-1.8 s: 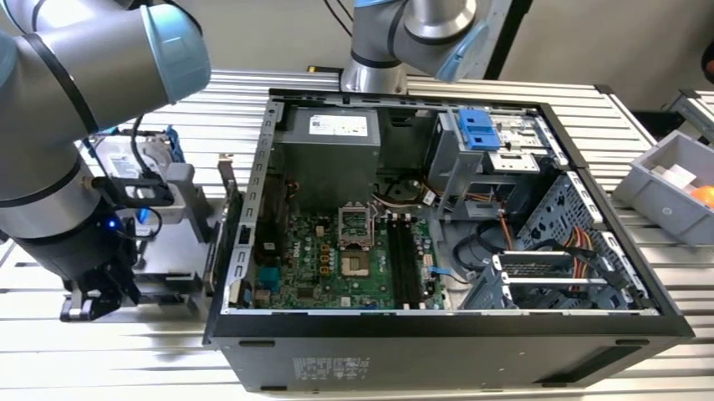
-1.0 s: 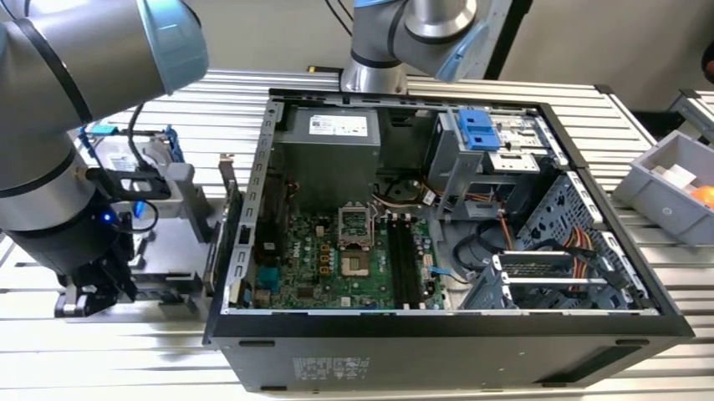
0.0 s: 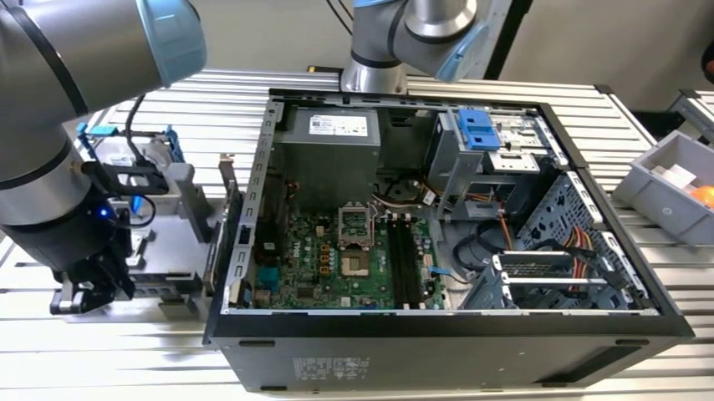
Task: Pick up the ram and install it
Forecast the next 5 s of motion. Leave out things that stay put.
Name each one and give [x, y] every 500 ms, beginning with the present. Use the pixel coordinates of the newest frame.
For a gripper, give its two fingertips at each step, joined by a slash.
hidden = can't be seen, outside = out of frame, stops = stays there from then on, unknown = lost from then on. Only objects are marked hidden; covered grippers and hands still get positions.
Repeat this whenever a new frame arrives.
RAM module: [124, 293] [124, 292] [122, 291] [121, 289] [119, 287] [116, 285] [114, 283] [112, 282] [110, 280] stops
gripper: [125, 295]/[125, 295] [124, 294]/[124, 294] [124, 294]/[124, 294] [123, 292]/[123, 292] [121, 290]/[121, 290] [119, 288]/[119, 288] [118, 287]/[118, 287] [116, 285]/[116, 285] stops

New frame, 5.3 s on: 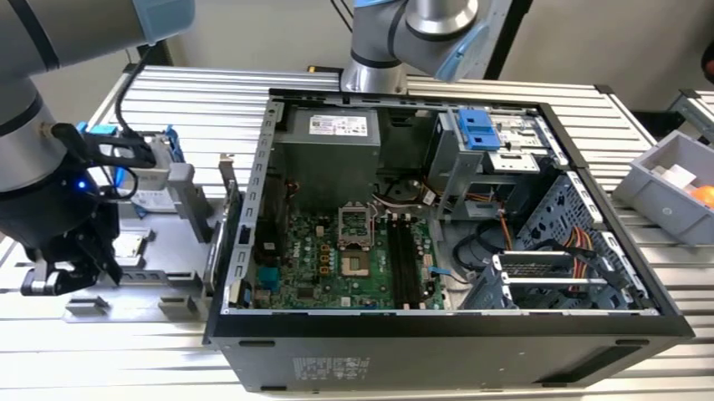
RAM module: [105, 276] [103, 274] [101, 272] [99, 271] [96, 269] [94, 267] [92, 265] [90, 263] [87, 261] [85, 258] [83, 255]
gripper: [111, 279]/[111, 279] [110, 278]/[110, 278] [108, 275]/[108, 275] [106, 273]/[106, 273] [104, 271]/[104, 271] [102, 269]/[102, 269] [101, 267]/[101, 267] [99, 265]/[99, 265] [97, 263]/[97, 263] [94, 260]/[94, 260] [92, 257]/[92, 257]

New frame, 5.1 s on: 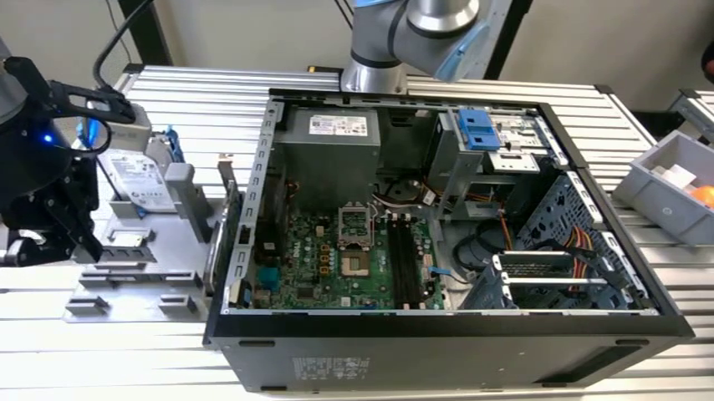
RAM module: [83, 254] [79, 250] [76, 247] [74, 243] [71, 239] [69, 237] [66, 234] [64, 231] [61, 228] [59, 225] [57, 222]
gripper: [91, 256]/[91, 256] [88, 253]/[88, 253] [85, 249]/[85, 249] [82, 246]/[82, 246] [79, 242]/[79, 242] [76, 239]/[76, 239] [74, 237]/[74, 237] [72, 234]/[72, 234] [69, 231]/[69, 231] [66, 228]/[66, 228] [64, 224]/[64, 224]

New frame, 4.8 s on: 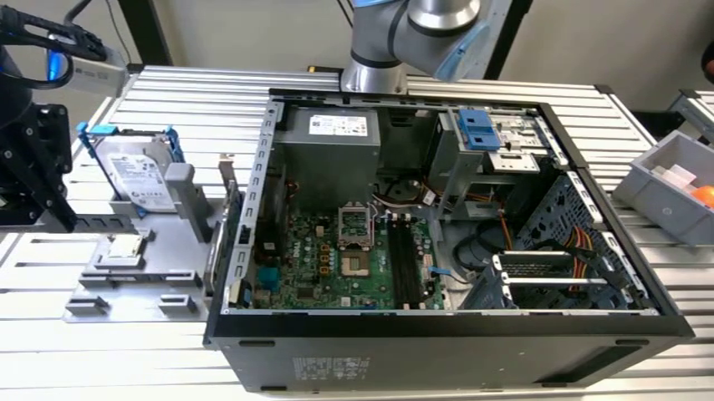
RAM module: [58, 223] [55, 220] [52, 216] [50, 213] [49, 211] [47, 209] [48, 208] [52, 208] [62, 208] [73, 208] [85, 208]
gripper: [65, 226]/[65, 226] [62, 222]/[62, 222] [59, 219]/[59, 219] [55, 215]/[55, 215] [53, 212]/[53, 212] [51, 210]/[51, 210] [51, 210]/[51, 210] [57, 210]/[57, 210] [68, 210]/[68, 210] [80, 210]/[80, 210] [92, 210]/[92, 210]

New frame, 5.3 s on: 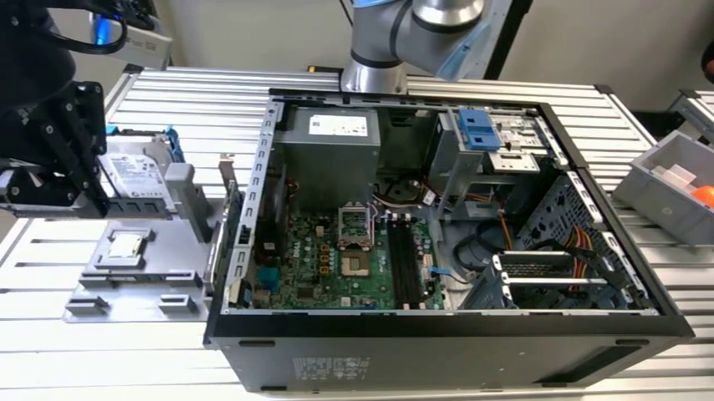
RAM module: [91, 208] [100, 208] [108, 208] [116, 208] [123, 208] [129, 208] [136, 208] [143, 208] [150, 208] [158, 208] [167, 208]
gripper: [99, 210]/[99, 210] [108, 210]/[108, 210] [116, 210]/[116, 210] [123, 210]/[123, 210] [129, 210]/[129, 210] [135, 210]/[135, 210] [142, 210]/[142, 210] [150, 210]/[150, 210] [157, 210]/[157, 210] [166, 210]/[166, 210] [176, 210]/[176, 210]

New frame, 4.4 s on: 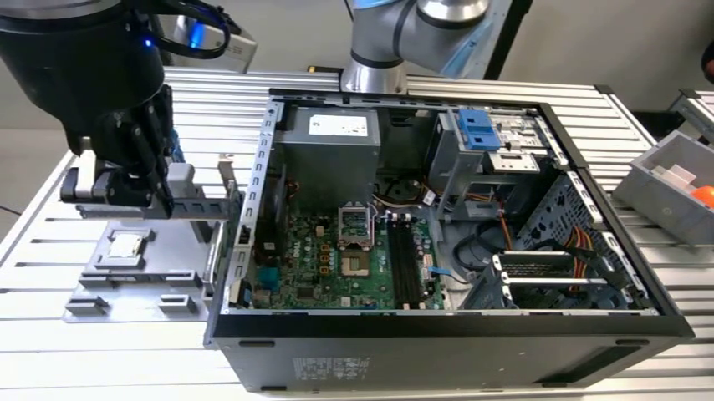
RAM module: [156, 208] [165, 208] [173, 208] [181, 208] [189, 208] [196, 208] [207, 208] [216, 208] [225, 208] [236, 208] [246, 208]
gripper: [164, 210]/[164, 210] [174, 210]/[174, 210] [184, 211]/[184, 211] [193, 211]/[193, 211] [201, 211]/[201, 211] [210, 211]/[210, 211] [219, 211]/[219, 211] [227, 211]/[227, 211] [236, 211]/[236, 211] [246, 211]/[246, 211] [257, 211]/[257, 211]

